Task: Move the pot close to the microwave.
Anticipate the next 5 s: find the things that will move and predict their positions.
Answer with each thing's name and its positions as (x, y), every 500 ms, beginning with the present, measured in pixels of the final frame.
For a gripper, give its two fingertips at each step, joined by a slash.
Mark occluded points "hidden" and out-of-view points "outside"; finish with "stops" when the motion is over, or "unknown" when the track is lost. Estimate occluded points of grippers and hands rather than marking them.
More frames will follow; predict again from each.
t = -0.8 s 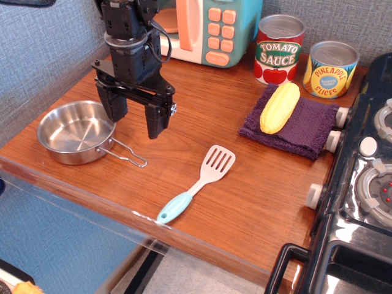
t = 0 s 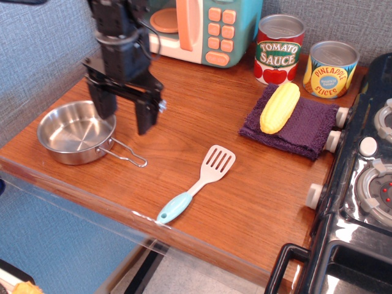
small steel pot with wire handle: (80, 133) (80, 133) (80, 133) (84, 130) (91, 126) (98, 122) (112, 79) (130, 75) (136, 81) stops
black robot gripper: (106, 115)/(144, 132) (77, 116)/(112, 131) (47, 116)/(80, 130) (41, 117)/(67, 128) (50, 118)/(67, 126) (58, 120)/(66, 123) (76, 82)/(82, 85) (98, 76)/(103, 79) (103, 79)/(114, 83) (91, 62)/(114, 69) (81, 58)/(115, 68)

